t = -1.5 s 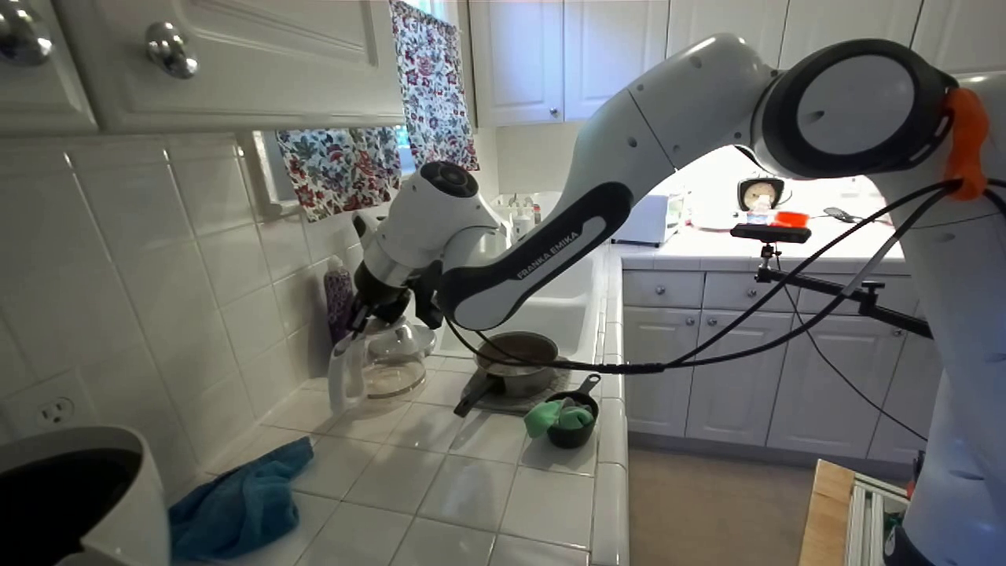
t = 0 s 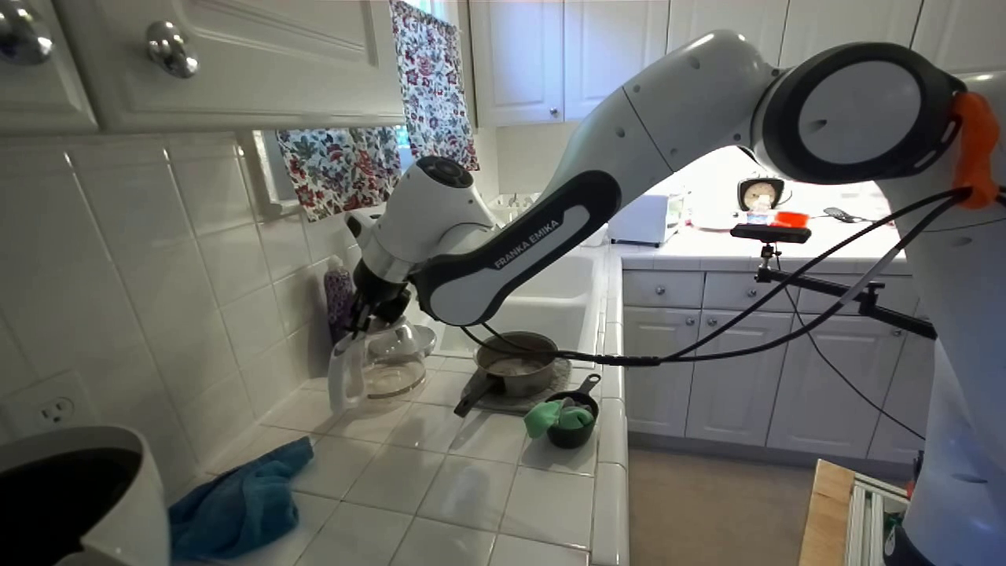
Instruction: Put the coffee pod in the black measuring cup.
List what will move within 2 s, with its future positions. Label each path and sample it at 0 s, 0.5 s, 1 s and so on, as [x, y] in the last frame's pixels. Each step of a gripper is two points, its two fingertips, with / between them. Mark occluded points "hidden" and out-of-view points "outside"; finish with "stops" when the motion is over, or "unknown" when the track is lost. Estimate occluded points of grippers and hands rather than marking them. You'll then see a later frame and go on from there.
gripper: [347, 328]/[347, 328] [340, 327]/[339, 327] [322, 330]/[322, 330] [333, 311]/[333, 312] [379, 341]/[379, 342]

